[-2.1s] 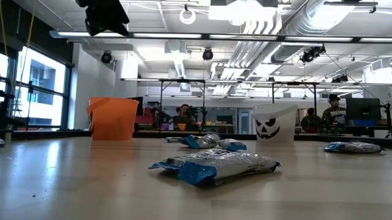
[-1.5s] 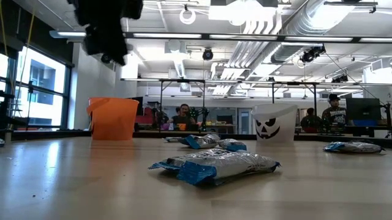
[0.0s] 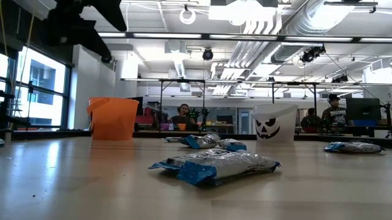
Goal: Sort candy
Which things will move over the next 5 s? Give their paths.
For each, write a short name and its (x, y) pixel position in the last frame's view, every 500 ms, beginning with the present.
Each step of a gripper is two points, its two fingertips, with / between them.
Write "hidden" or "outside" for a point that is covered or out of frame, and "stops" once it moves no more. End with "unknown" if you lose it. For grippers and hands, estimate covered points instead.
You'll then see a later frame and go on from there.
robot's left gripper: (108, 54)/(122, 30) (141, 68)/(159, 40) (161, 54)/(175, 27) (178, 56)/(189, 40) (171, 33)/(179, 23) (158, 13)/(165, 5) (141, 16)/(147, 9) (139, 16)/(146, 11) (138, 17)/(145, 11) (138, 17)/(145, 11) (133, 23)/(141, 19)
robot's right gripper: outside outside outside outside/(261, 5) (261, 4)/(267, 10) outside/(257, 7) outside/(255, 6) (251, 3)/(256, 12) (254, 10)/(260, 18) (255, 10)/(260, 17) (286, 12)/(291, 22)

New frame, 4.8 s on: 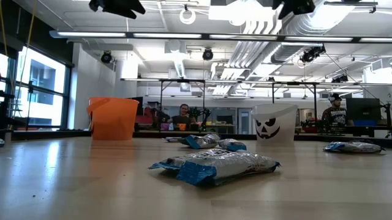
small dark candy packet: (355, 145) (355, 145) (355, 145) (355, 145) (355, 145) (348, 145) (337, 146) (334, 146) (332, 146) (326, 139) (274, 87)
robot's left gripper: (137, 17)/(145, 13) (129, 29)/(136, 25) (128, 29)/(136, 26) (128, 30)/(136, 26) (128, 30)/(136, 26) (128, 30)/(136, 26) (127, 31)/(135, 27) (128, 31)/(136, 27) (124, 35)/(132, 31) stops
robot's right gripper: (275, 10)/(280, 19) (338, 49)/(336, 58) (341, 101)/(333, 103) (355, 121)/(347, 122) (356, 132)/(348, 132) (357, 139)/(349, 139) (365, 153)/(355, 151) (342, 150)/(334, 149) (343, 152)/(340, 152) (341, 149)/(340, 149) (274, 98)/(274, 98)

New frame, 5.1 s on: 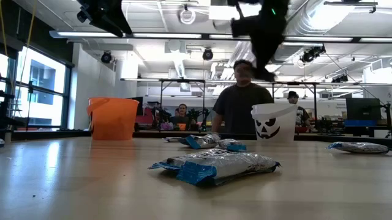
small dark candy packet: (262, 74) (228, 9) (218, 2) (207, 2) (197, 4) (190, 1) (190, 1) (190, 1) (182, 16) (138, 46) (101, 70)
robot's left gripper: (123, 36)/(131, 34) (143, 17)/(151, 11) outside outside outside outside outside outside (183, 6)/(183, 5) (142, 42)/(142, 42) (107, 67)/(109, 68)
robot's right gripper: (260, 81)/(260, 81) (225, 13)/(225, 13) outside (203, 1)/(203, 1) (194, 2)/(194, 2) outside outside outside outside (218, 9)/(226, 13) (234, 25)/(243, 27)

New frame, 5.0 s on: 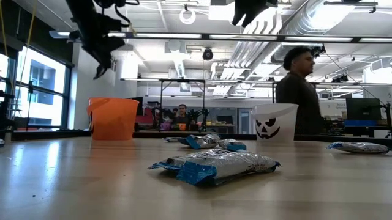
silver and blue snack bar: (359, 147) (359, 147) (359, 147) (359, 147) (358, 147) (355, 147) (351, 147) (342, 132) (334, 113) hidden hidden
robot's left gripper: (107, 67)/(109, 68) (122, 86)/(128, 84) (152, 65)/(155, 58) (151, 61)/(155, 52) (151, 61)/(155, 54) (152, 64)/(157, 57) (152, 63)/(157, 57) (155, 61)/(160, 54) (155, 60)/(160, 52) (155, 60)/(161, 52) (156, 56)/(162, 47)
robot's right gripper: (234, 25)/(243, 27) (235, 23)/(243, 29) (283, 23)/(285, 33) (379, 80)/(363, 83) (381, 134)/(363, 130) (368, 152)/(354, 146) (358, 154)/(353, 151) (358, 150)/(358, 150) (326, 80)/(326, 80) outside outside

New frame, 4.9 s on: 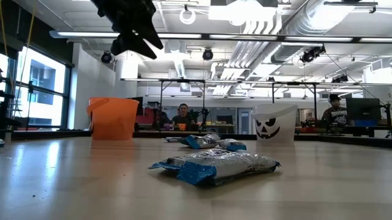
robot's left gripper: (156, 57)/(162, 48) (156, 58)/(162, 50) (156, 62)/(162, 55) (160, 58)/(166, 51) (160, 56)/(166, 48) (160, 56)/(166, 48) (148, 66)/(154, 59) (124, 78)/(126, 77) (124, 80)/(125, 80) stops
robot's right gripper: outside outside outside outside outside outside/(387, 3) (273, 45)/(281, 53) (241, 83)/(256, 92) (232, 124)/(248, 128) (231, 127)/(245, 129) (224, 147)/(238, 150)

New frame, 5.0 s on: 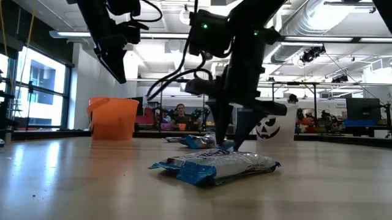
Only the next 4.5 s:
silver and blue snack bar: (225, 144) (222, 143) (222, 125) (246, 21) hidden hidden hidden hidden hidden hidden
robot's left gripper: (123, 83)/(125, 82) (123, 83)/(125, 82) (123, 83)/(125, 82) (123, 83)/(125, 82) (127, 82)/(131, 80) (139, 75)/(144, 70) (147, 66)/(153, 59) (147, 66)/(152, 59) (147, 66)/(151, 60) (125, 77)/(125, 72)
robot's right gripper: (224, 147)/(238, 150) (231, 153)/(234, 153) (228, 126)/(228, 126) (256, 20)/(256, 20) outside outside outside outside outside (261, 22)/(276, 39)

